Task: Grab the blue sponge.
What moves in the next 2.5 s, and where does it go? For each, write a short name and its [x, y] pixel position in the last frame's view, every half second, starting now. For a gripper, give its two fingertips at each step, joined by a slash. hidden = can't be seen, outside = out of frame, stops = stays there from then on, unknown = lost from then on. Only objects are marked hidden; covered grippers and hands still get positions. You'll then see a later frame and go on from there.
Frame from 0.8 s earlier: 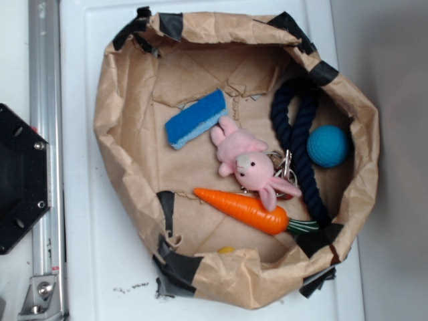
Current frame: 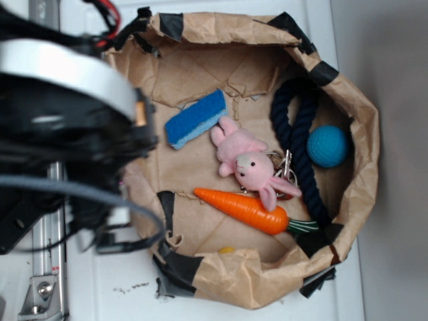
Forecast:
black robot gripper: [112, 120]/[116, 175] [169, 90]/[182, 138] [195, 90]/[213, 130] [201, 98]/[213, 123] [197, 100]/[209, 124] [194, 101]/[206, 124]

